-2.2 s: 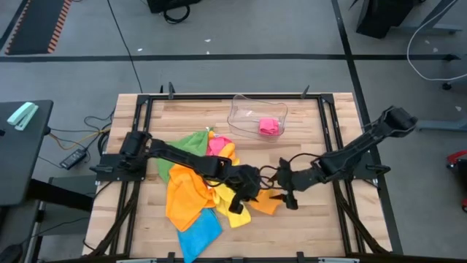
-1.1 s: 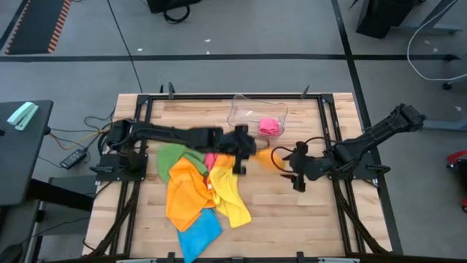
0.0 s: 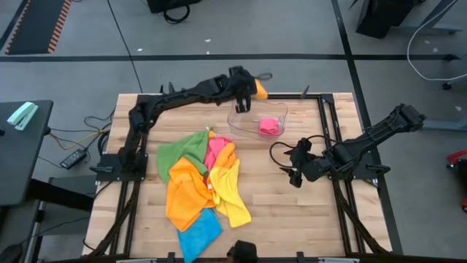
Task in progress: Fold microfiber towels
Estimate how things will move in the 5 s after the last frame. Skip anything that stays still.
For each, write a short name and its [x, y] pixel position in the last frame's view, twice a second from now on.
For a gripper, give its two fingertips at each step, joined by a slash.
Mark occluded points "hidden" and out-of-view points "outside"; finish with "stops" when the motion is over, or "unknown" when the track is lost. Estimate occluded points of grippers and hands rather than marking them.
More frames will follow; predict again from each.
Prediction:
folded orange towel: [256, 90] [250, 108] [250, 121] [248, 121] [247, 122] stops
robot's left gripper: [249, 88]/[249, 89] [241, 110]/[241, 112] [245, 122]/[244, 124] [244, 120]/[243, 127] [252, 114]/[252, 123] [255, 118]/[255, 122] [248, 121]/[248, 122] [241, 127]/[241, 127] [255, 120]/[255, 120] [252, 137]/[252, 137] [242, 142]/[242, 142]
robot's right gripper: [280, 168]/[284, 153] [281, 172]/[284, 157] [280, 173]/[284, 158] [280, 173]/[284, 158] [280, 171]/[284, 156] [280, 171]/[284, 156] [280, 171]/[284, 155] [280, 169]/[284, 154] [280, 162]/[285, 147] [283, 161]/[287, 146] [276, 158]/[281, 142]

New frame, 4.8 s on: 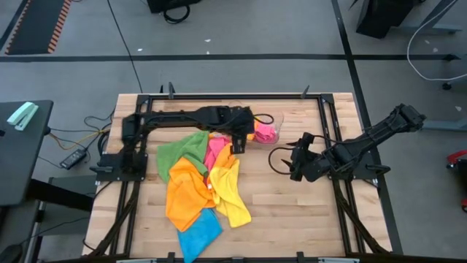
robot's left gripper: [246, 135]/[246, 135] [237, 143]/[237, 143] [225, 143]/[225, 144] [210, 142]/[210, 143] stops
robot's right gripper: [282, 159]/[286, 144] [270, 153]/[275, 139] [257, 139]/[261, 128] [247, 127]/[249, 118] [248, 128]/[249, 120] [248, 135]/[249, 127] [242, 131]/[243, 123] [234, 137]/[233, 128] [224, 174]/[221, 164] [220, 174]/[219, 167] [227, 165]/[227, 164]

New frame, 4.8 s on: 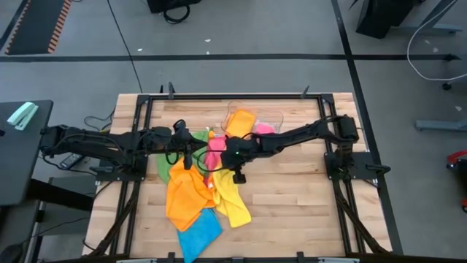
yellow towel: [228, 194] [238, 195] [251, 195] [257, 193] [261, 190] [262, 189] stops
crumpled orange towel: [223, 158] [226, 162] [232, 167] [237, 168] stops
crumpled pink towel: [215, 156] [217, 157] [222, 160] [225, 162] stops
robot's left gripper: [208, 144]/[208, 144] [208, 144]/[208, 144] [208, 143]/[208, 144] [211, 135]/[211, 137] [210, 129]/[210, 130] [215, 132]/[215, 132] [222, 137]/[222, 137] [223, 141]/[223, 142] [223, 142]/[223, 144] [223, 143]/[223, 143] [230, 165]/[230, 165]
robot's right gripper: [222, 169]/[222, 168] [253, 170]/[253, 170] [289, 178]/[288, 177] [293, 172]/[292, 164] [300, 173]/[304, 160] [276, 177]/[277, 164] [263, 193]/[264, 179] [263, 206]/[263, 192] [266, 214]/[266, 201] [268, 210]/[268, 208] [281, 203]/[281, 203]

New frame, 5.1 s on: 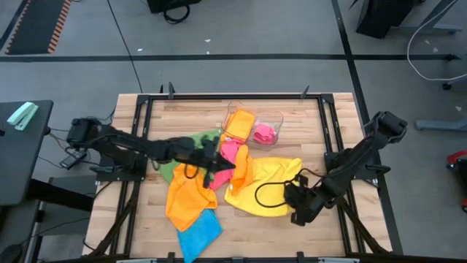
yellow towel: [263, 186] [263, 186] [259, 184] [264, 184] [267, 184] [267, 184] [267, 184] [271, 199] [276, 197] [279, 190] [279, 168]
crumpled orange towel: [240, 167] [240, 167] [229, 164] [227, 164] [227, 164] stops
crumpled pink towel: [225, 162] [225, 162] [218, 159] stops
robot's left gripper: [236, 167]/[236, 167] [258, 173]/[258, 176] [230, 168]/[230, 170] [224, 171]/[224, 173] [237, 200]/[235, 205] [241, 213]/[237, 220] [238, 213]/[237, 215] [248, 235]/[248, 235] [249, 234]/[249, 235] [252, 183]/[252, 184] [261, 141]/[261, 142]
robot's right gripper: [285, 203]/[285, 202] [291, 206]/[291, 206] [291, 207]/[291, 206] [305, 205]/[305, 205] [309, 199]/[310, 198] [307, 199]/[307, 199] [305, 200]/[306, 200] [318, 210]/[318, 209] [314, 201]/[314, 201] [301, 177]/[301, 176] [299, 137]/[299, 137]

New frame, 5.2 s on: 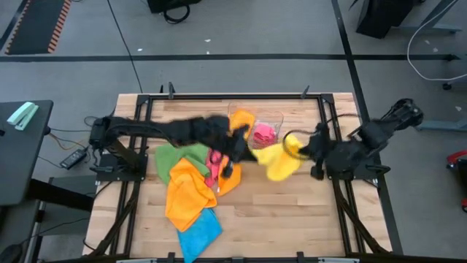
yellow towel: [279, 159] [277, 181] [276, 203] [273, 200] [271, 195] [271, 194] [272, 193] [272, 193] [273, 192] [274, 191] [269, 194]
robot's left gripper: [259, 163]/[259, 163] [255, 218]/[254, 219] [257, 237]/[256, 239] [244, 216]/[244, 217] [238, 195]/[238, 196] [234, 189]/[234, 193] [237, 197]/[235, 206] [240, 197]/[239, 203] [236, 203]/[235, 209] [235, 205]/[234, 210] [233, 207]/[232, 211]
robot's right gripper: [297, 152]/[297, 152] [309, 191]/[309, 190] [323, 206]/[323, 206] [301, 187]/[301, 187] [295, 179]/[295, 179] [293, 177]/[293, 176] [293, 177]/[293, 177] [292, 178]/[293, 177] [296, 170]/[296, 169] [311, 168]/[314, 164] [285, 170]/[289, 162]

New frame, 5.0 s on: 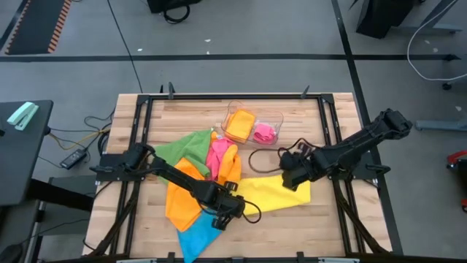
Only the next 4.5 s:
yellow towel: [269, 194] [267, 194] [267, 194] [268, 198] [269, 200] [266, 189] [265, 181] stops
robot's left gripper: [233, 207]/[232, 211] [230, 202]/[227, 206] [233, 200]/[227, 205] [237, 216]/[233, 220] [244, 227]/[242, 230] [251, 205]/[249, 208] [246, 199]/[244, 202] [242, 196]/[237, 201] [240, 198]/[235, 202] [239, 200]/[236, 203]
robot's right gripper: [285, 170]/[289, 162] [274, 186]/[276, 177] [276, 189]/[278, 180] [277, 191]/[280, 182] [285, 199]/[288, 192] [288, 182]/[291, 176] [279, 168]/[281, 160] [268, 189]/[269, 181] [261, 205]/[262, 197] [263, 219]/[263, 210]

